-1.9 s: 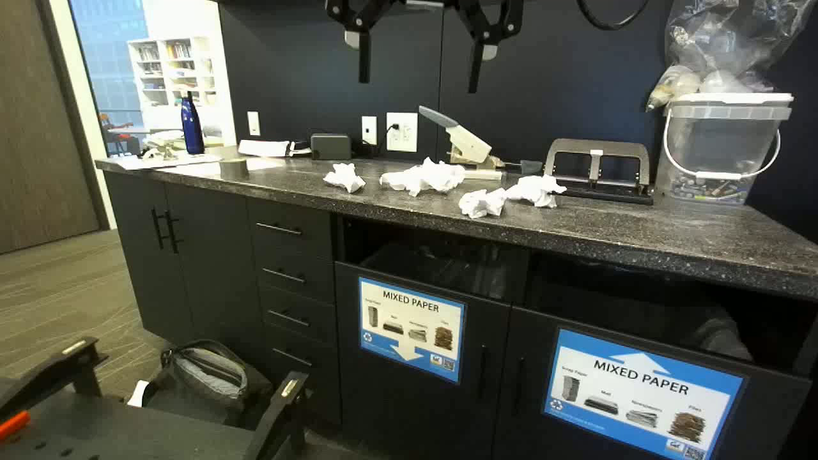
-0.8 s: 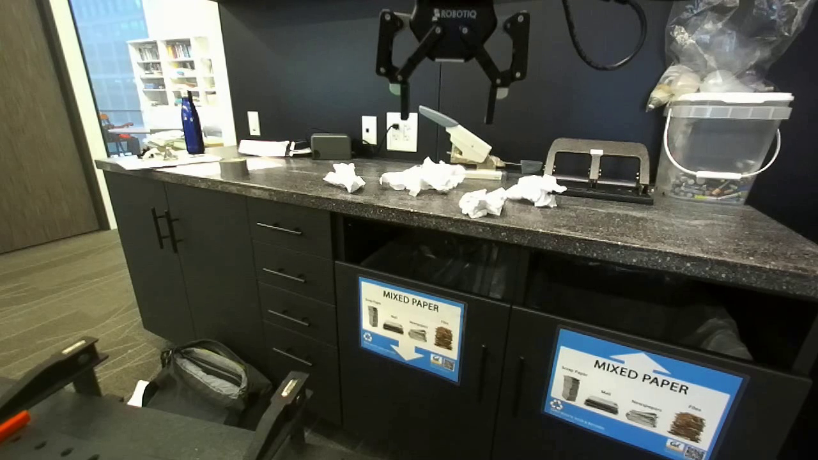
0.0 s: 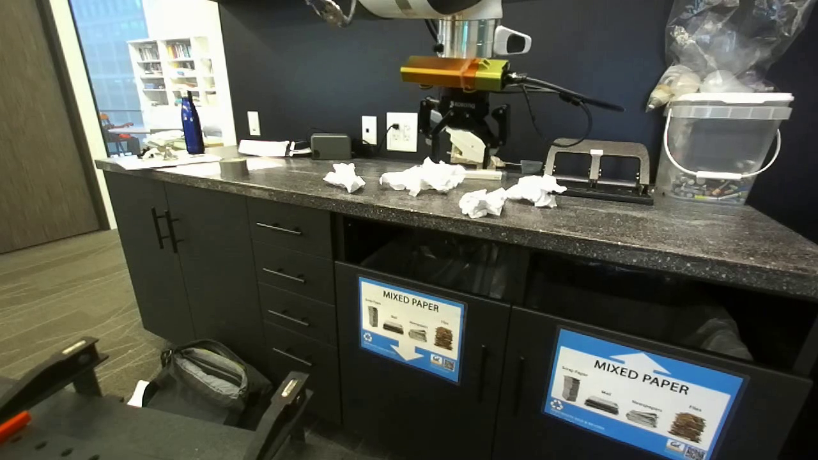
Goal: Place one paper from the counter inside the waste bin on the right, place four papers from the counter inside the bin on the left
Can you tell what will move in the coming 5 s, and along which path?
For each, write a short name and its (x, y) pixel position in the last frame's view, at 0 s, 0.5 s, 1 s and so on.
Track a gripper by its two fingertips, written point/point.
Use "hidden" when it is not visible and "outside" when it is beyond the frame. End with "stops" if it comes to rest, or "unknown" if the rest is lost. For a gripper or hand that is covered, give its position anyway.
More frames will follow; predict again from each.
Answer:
small crumpled white paper: (482, 203) (482, 203) (482, 203) (482, 203) (485, 204) (494, 207) (504, 209) (510, 222) (522, 261) (535, 307) (554, 308)
gripper: (484, 167)/(437, 159) (518, 172)/(473, 167) (513, 187)/(472, 181) (509, 199)/(468, 193) (506, 208)/(472, 203) (506, 211)/(490, 210) (508, 215)/(500, 215) (516, 225)/(507, 225) (517, 271)/(508, 270) (536, 308)/(525, 308) (532, 311)/(522, 312)

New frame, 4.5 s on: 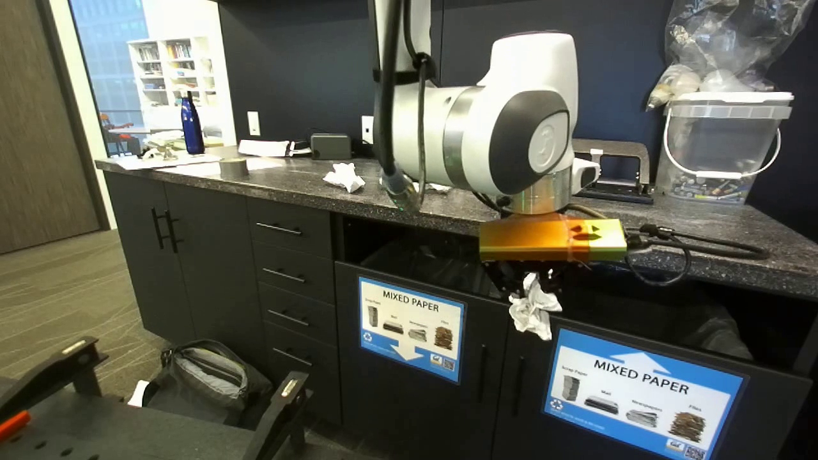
small crumpled white paper: (534, 307) (552, 308) (571, 309) (585, 310) hidden (612, 326) (615, 327) (618, 328) (612, 325) (609, 318) (608, 312)
gripper: (535, 307)/(524, 307) (532, 310)/(522, 311) (550, 300)/(540, 301) (583, 300)/(573, 300) (588, 322)/(579, 321) (612, 316)/(602, 314) (612, 317)/(603, 316) (623, 312)/(614, 311) (606, 322)/(598, 321) (609, 317)/(601, 316) (609, 309)/(601, 308)

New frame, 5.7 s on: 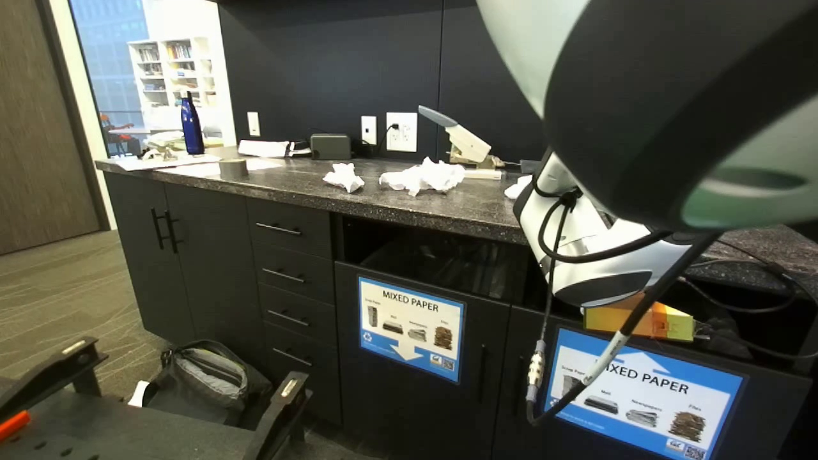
gripper: (610, 296)/(584, 294) (630, 290)/(581, 288) (627, 302)/(577, 302) (636, 309)/(583, 311) (593, 265)/(541, 270) (548, 186)/(499, 194) (535, 167)/(491, 176) (539, 167)/(498, 178) (541, 161)/(503, 173) (550, 163)/(517, 177) (549, 171)/(520, 186)

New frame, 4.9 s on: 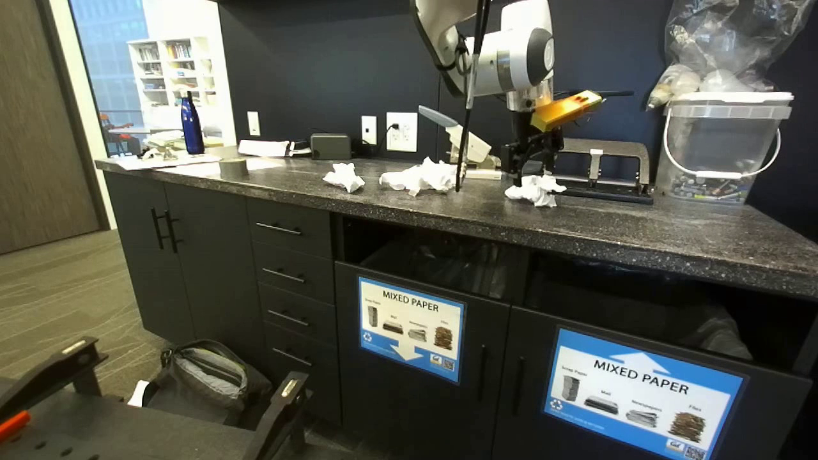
larger crumpled white paper: (536, 190) (536, 190) (536, 191) (535, 194) (531, 197) (527, 199) (521, 201) (508, 202) (497, 200) (489, 198) (475, 199)
gripper: (550, 170)/(521, 185) (542, 174)/(517, 190) (548, 185)/(524, 201) (543, 199)/(532, 204) (537, 207)/(533, 208) (536, 208)/(532, 209) (526, 210)/(523, 211) (511, 212)/(507, 212) (503, 209)/(499, 209) (498, 204)/(495, 205) (480, 208)/(476, 208)

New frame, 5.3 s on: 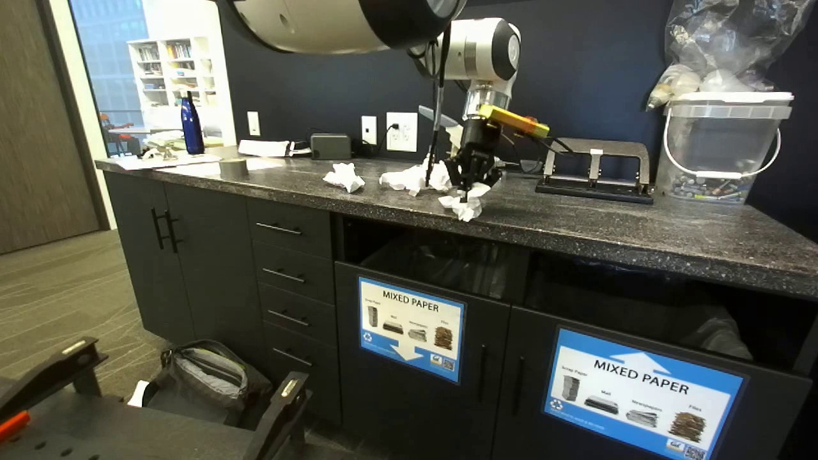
larger crumpled white paper: (464, 202) (456, 210) (448, 217) (444, 223) (451, 222) (457, 221) (462, 218) (462, 211) (463, 210) (461, 212) (439, 216)
gripper: (470, 211)/(466, 210) (457, 220)/(454, 219) (448, 231)/(445, 229) (448, 234)/(445, 233) (448, 233)/(444, 231) (462, 230)/(458, 229) (465, 225)/(460, 225) (460, 212)/(455, 212) (457, 204)/(451, 204) (461, 200)/(455, 202) (435, 190)/(428, 191)

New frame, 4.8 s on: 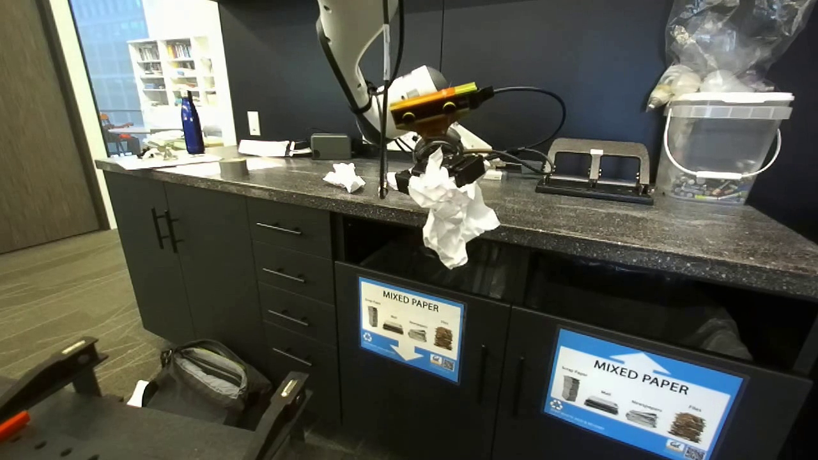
larger crumpled white paper: (451, 211) (422, 224) (392, 260) (374, 318) (370, 342) (391, 295) (401, 268) (405, 264) hidden hidden hidden
gripper: (447, 195)/(441, 196) (413, 182)/(405, 184) (390, 253)/(382, 254) (374, 334)/(367, 334) (368, 356)/(362, 356) (389, 298)/(384, 298) (401, 270)/(397, 270) (404, 269)/(401, 269) (408, 264)/(404, 264) (409, 264)/(406, 264) (413, 259)/(409, 259)

